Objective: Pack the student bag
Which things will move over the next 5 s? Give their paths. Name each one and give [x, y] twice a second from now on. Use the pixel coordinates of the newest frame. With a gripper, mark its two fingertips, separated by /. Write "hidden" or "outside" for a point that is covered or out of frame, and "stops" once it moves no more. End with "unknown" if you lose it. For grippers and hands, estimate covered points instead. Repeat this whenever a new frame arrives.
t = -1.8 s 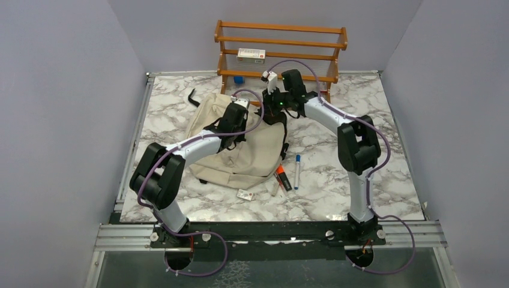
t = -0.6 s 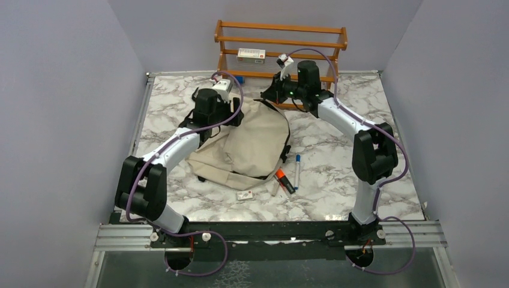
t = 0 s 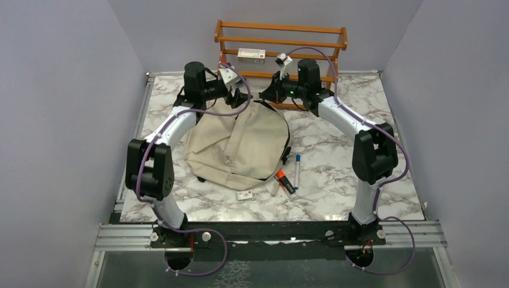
robot's left gripper: [246, 80]/[252, 95] [254, 92]/[256, 105] [260, 100]/[260, 109] [258, 103]/[258, 104] [253, 100]/[253, 101] [249, 96]/[249, 96] [246, 94]/[247, 94] [249, 75]/[251, 91] [282, 96]/[279, 112] [272, 97]/[270, 112] [263, 101]/[261, 113]
robot's right gripper: [260, 95]/[260, 95] [260, 96]/[260, 96] [261, 97]/[261, 97] [263, 97]/[263, 97] [268, 102]/[268, 102] [278, 118]/[278, 118] [281, 125]/[281, 125] [276, 113]/[276, 113] [276, 114]/[276, 114] [278, 118]/[278, 118] [281, 113]/[281, 113]

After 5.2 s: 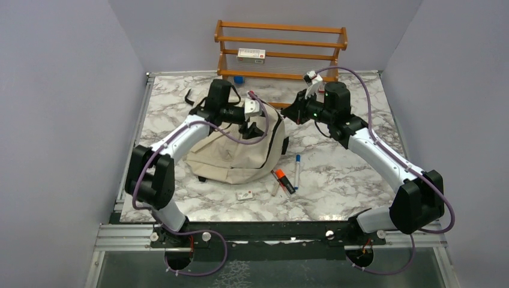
robot's left gripper: [266, 116]/[267, 133] [263, 92]/[274, 105] [276, 102]/[288, 116] [284, 105]/[293, 117] [288, 105]/[293, 112] [289, 109]/[289, 110] [284, 112]/[284, 112] stops
robot's right gripper: [282, 111]/[282, 111] [283, 108]/[283, 108] [284, 102]/[284, 102] [283, 101]/[283, 101] [283, 102]/[283, 102] [286, 98]/[291, 98] [288, 125]/[300, 119] [274, 130]/[282, 118] [273, 125]/[273, 125] stops

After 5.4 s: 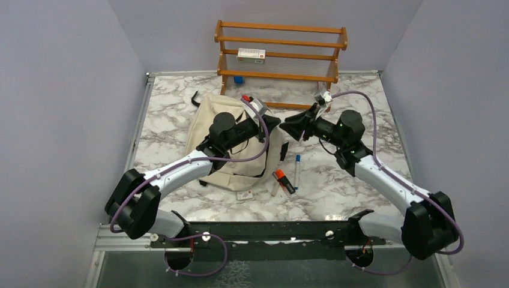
beige backpack: [234, 142] [235, 143] [236, 144] [236, 144] [237, 142] [240, 141] [243, 140] stops
robot's left gripper: [281, 120]/[281, 120] [277, 140]/[277, 140] [279, 146]/[279, 146] [281, 146]/[281, 146] [288, 125]/[288, 125] [283, 127]/[283, 127] [281, 136]/[281, 136] [267, 123]/[274, 128] [261, 117]/[272, 122] stops
robot's right gripper: [281, 123]/[285, 118] [283, 114]/[293, 115] [268, 117]/[278, 118] [268, 131]/[271, 131] [266, 115]/[266, 115] [273, 110]/[273, 110] [277, 105]/[277, 105] [289, 102]/[295, 103] [295, 118]/[305, 116] [294, 125]/[300, 122] [293, 124]/[293, 124]

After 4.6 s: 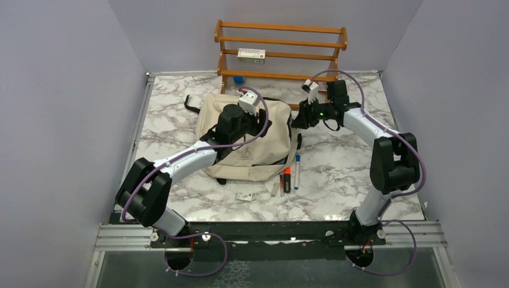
robot's left gripper: [260, 117]/[272, 122] [261, 115]/[273, 120] [270, 98]/[286, 102] [276, 99]/[292, 101] [286, 109]/[302, 112] [287, 114]/[292, 115] [292, 115]/[292, 115] [286, 108]/[286, 108] [282, 108]/[282, 108] [251, 96]/[264, 96] [244, 124]/[258, 124]
robot's right gripper: [292, 125]/[296, 122] [295, 123]/[295, 123] [297, 126]/[297, 126] [297, 129]/[297, 129] [297, 127]/[297, 127] [297, 128]/[297, 128] [289, 132]/[289, 132] [280, 152]/[280, 152] [273, 164]/[273, 164] [273, 169]/[277, 166] [283, 145]/[298, 142]

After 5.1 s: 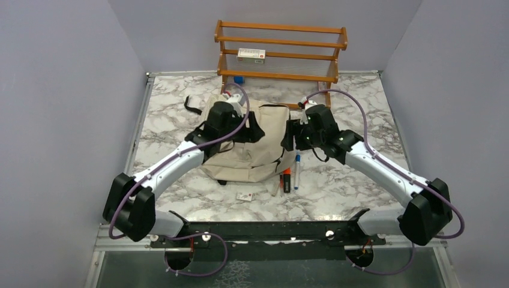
robot's left gripper: [250, 132]/[264, 133] [263, 149]/[278, 153] [269, 167]/[282, 172] [273, 164]/[281, 167] [275, 167]/[275, 167] [278, 167]/[279, 167] [279, 169]/[279, 169] [270, 163]/[270, 163] [273, 166]/[273, 166] [275, 167]/[275, 167] [273, 156]/[273, 156]
robot's right gripper: [283, 142]/[298, 140] [281, 136]/[291, 136] [280, 135]/[288, 136] [281, 135]/[286, 136] [282, 135]/[285, 135] [283, 137]/[285, 137] [284, 138]/[285, 138] [288, 135]/[288, 135] [281, 141]/[291, 142] [281, 152]/[282, 153] [287, 150]/[287, 150]

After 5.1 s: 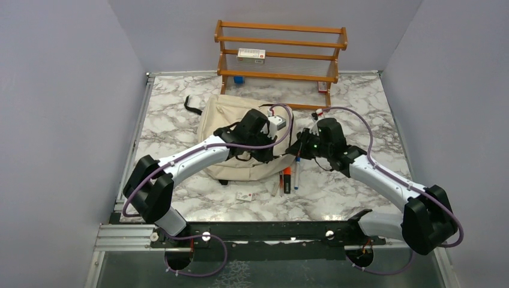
robot's left gripper: [272, 158]/[272, 158] [261, 164]/[261, 164] [250, 166]/[253, 167] [264, 144]/[271, 157] [272, 148]/[273, 159] [277, 156]/[277, 163] [278, 158]/[278, 158] [283, 157]/[283, 157] [295, 160]/[295, 160] [278, 165]/[278, 165] [254, 167]/[254, 167]
robot's right gripper: [289, 149]/[289, 149] [292, 150]/[292, 150] [294, 148]/[294, 148] [292, 147]/[292, 147] [292, 147]/[292, 147] [292, 148]/[292, 148] [293, 148]/[293, 148] [293, 148]/[293, 148] [294, 150]/[294, 150] [297, 149]/[297, 149] [299, 147]/[299, 147]

